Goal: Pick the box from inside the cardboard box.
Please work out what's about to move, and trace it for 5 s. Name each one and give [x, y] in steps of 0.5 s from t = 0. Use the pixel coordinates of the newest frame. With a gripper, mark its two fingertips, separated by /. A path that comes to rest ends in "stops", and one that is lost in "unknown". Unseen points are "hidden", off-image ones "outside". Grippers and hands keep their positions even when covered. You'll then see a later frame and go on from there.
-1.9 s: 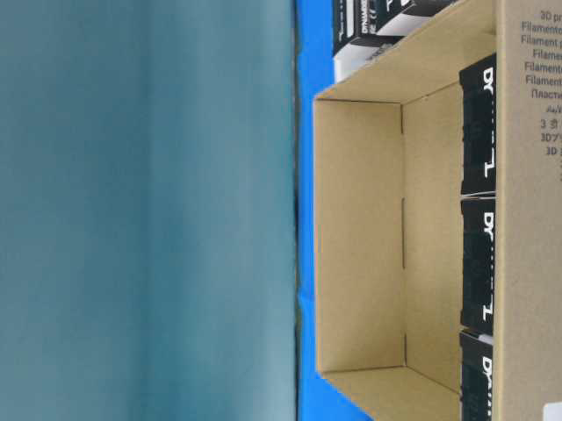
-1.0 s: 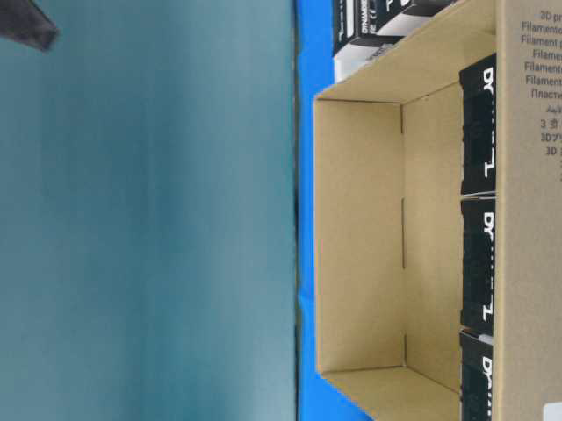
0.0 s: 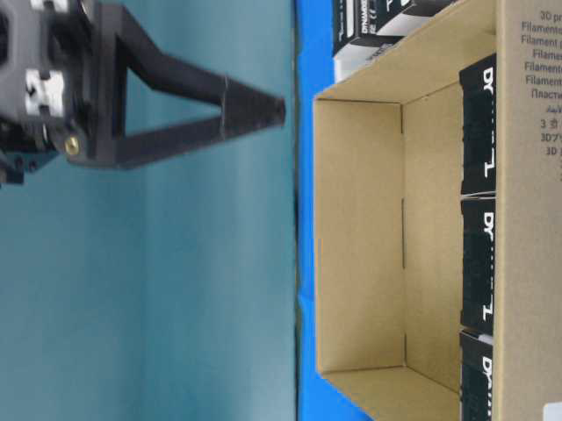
black Dynamixel box: [518, 123] [518, 123] [518, 123] [518, 123] [518, 123] [490, 130] [452, 139] [436, 141] [428, 138] stops
black robot gripper: [284, 111]/[279, 112] [304, 144]/[305, 150] [419, 131]/[414, 133] [488, 130]/[483, 132] [499, 131]/[494, 132] [463, 139]/[459, 141] [416, 146]/[413, 149] [399, 147]/[396, 152] [331, 156]/[327, 159] [154, 129]/[150, 130] outside

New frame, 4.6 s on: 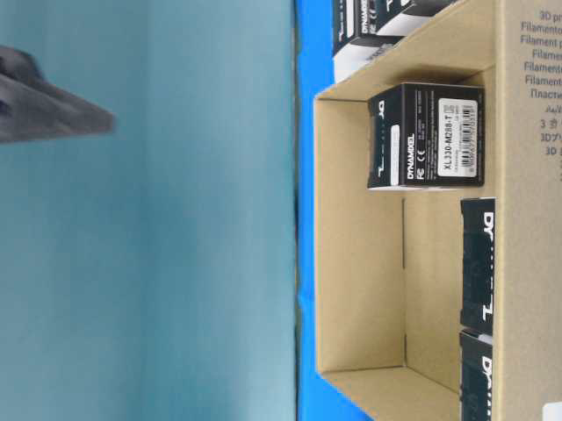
black Dynamixel box: [427, 137] [427, 137] [427, 137] [427, 137] [427, 137] [427, 137] [427, 137] [427, 137] [410, 139] [305, 115] [139, 39]
black robot gripper: [113, 122]/[109, 123] outside outside [97, 149]/[93, 150] [249, 148]/[244, 153] [353, 136]/[332, 143] [416, 136]/[375, 143] [461, 136]/[409, 142] [447, 137]/[402, 142] [331, 109]/[298, 116] [158, 32]/[137, 39]

